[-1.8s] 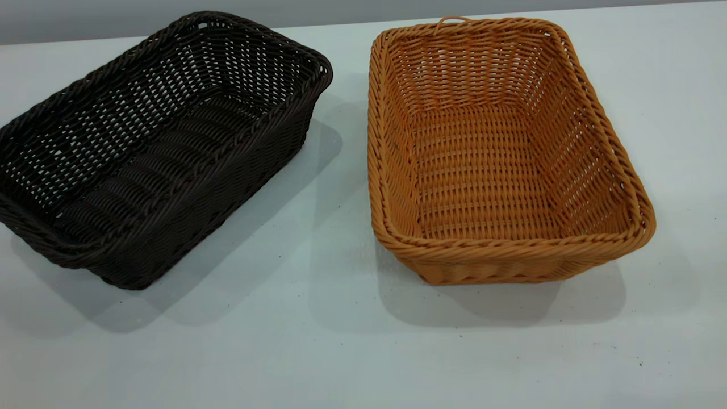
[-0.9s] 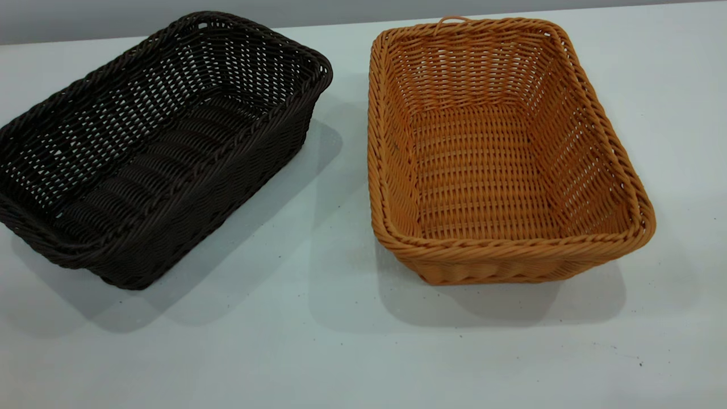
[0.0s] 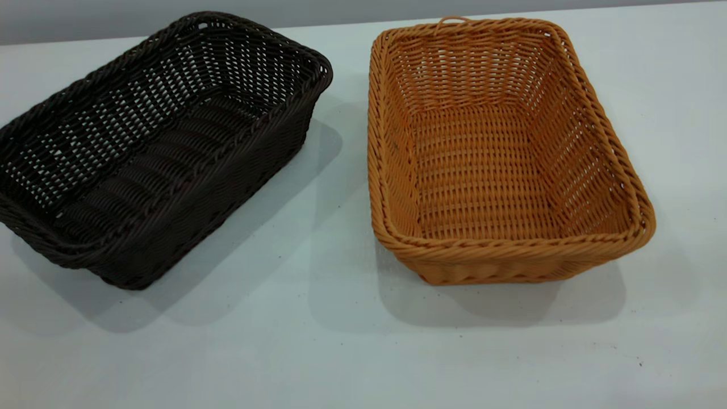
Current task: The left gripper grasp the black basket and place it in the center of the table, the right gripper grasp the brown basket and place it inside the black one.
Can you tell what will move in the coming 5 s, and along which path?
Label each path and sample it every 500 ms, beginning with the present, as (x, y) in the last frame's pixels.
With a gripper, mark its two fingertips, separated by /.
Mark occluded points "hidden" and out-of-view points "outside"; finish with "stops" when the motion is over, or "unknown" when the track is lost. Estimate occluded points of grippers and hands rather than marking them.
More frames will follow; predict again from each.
right gripper: outside outside outside (549, 10)/(565, 86) (436, 150)/(459, 243) (419, 236)/(450, 319) (421, 236)/(452, 314) (421, 222)/(451, 295) (456, 220)/(483, 286) (493, 213)/(516, 276) (496, 224)/(515, 278)

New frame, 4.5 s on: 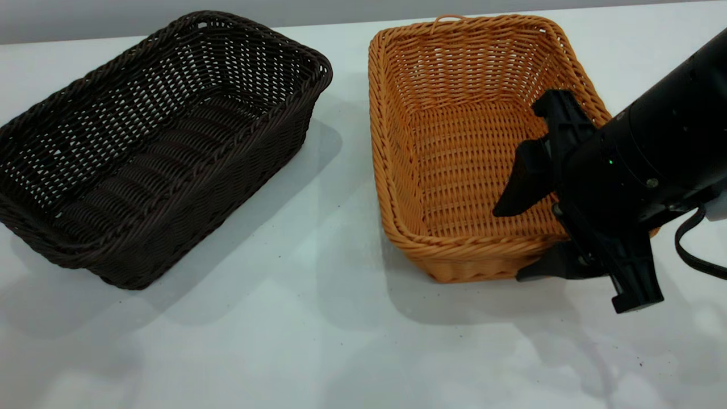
black wicker basket: (160, 148) (160, 148) (160, 148) (160, 148) (160, 148) (160, 148) (160, 148) (160, 148) (163, 149) (215, 183) (264, 214)
brown wicker basket: (502, 150) (502, 150) (495, 143) (524, 89) (562, 34) (593, 2) hidden hidden hidden hidden hidden
left gripper: outside outside outside outside outside (124, 51)/(151, 83) (168, 125)/(218, 156) (191, 164)/(232, 194) (210, 185)/(225, 205) (229, 230)/(240, 251) (248, 269)/(258, 293)
right gripper: (494, 212)/(517, 276) (497, 224)/(514, 278) (513, 220)/(511, 258) (565, 152)/(563, 187) (618, 75)/(626, 104) (652, 22)/(672, 44) outside outside outside outside outside

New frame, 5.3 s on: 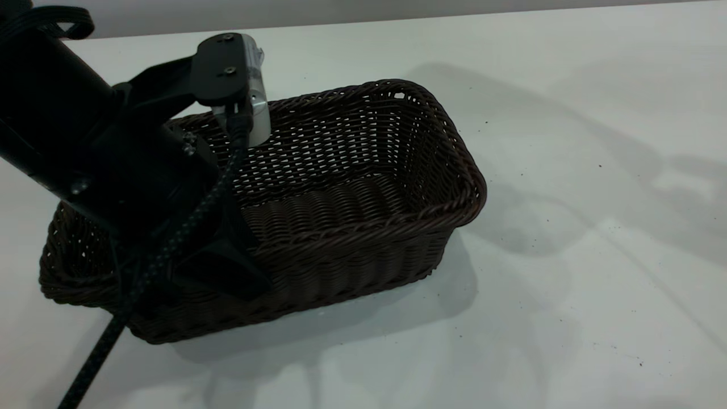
black wicker basket: (268, 212) (268, 207) (291, 214) (306, 216) (304, 210) stops
brown wicker basket: hidden hidden hidden hidden hidden hidden hidden hidden (405, 13) (264, 61) (280, 108)
left gripper: (260, 265)/(271, 287) (261, 266)/(273, 288) (271, 286)/(283, 309) (281, 293)/(293, 315) (287, 273)/(304, 309) (302, 246)/(325, 307) (321, 140)/(344, 198) (324, 0)/(345, 43) outside outside outside
right gripper: outside outside outside outside outside outside outside outside outside (461, 47)/(490, 39) (459, 77)/(486, 69)

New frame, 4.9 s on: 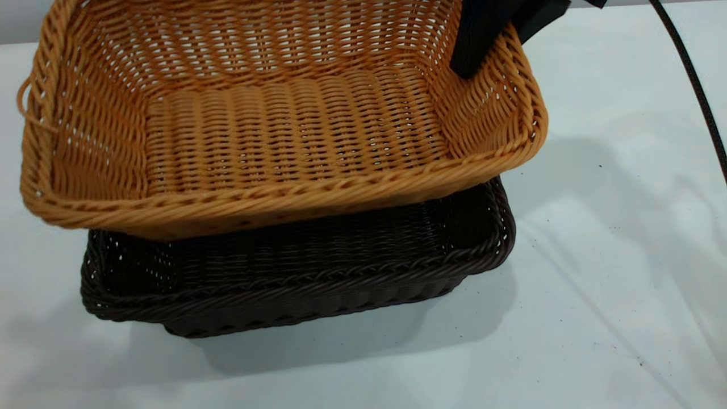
brown wicker basket: (281, 106) (274, 122) (285, 137) (298, 157) (299, 158) (293, 168) stops
right gripper: (460, 75)/(487, 67) (451, 87)/(478, 79) (457, 105)/(484, 96) (467, 130)/(494, 118) (467, 131)/(494, 119) (432, 120)/(501, 118) outside outside outside outside outside

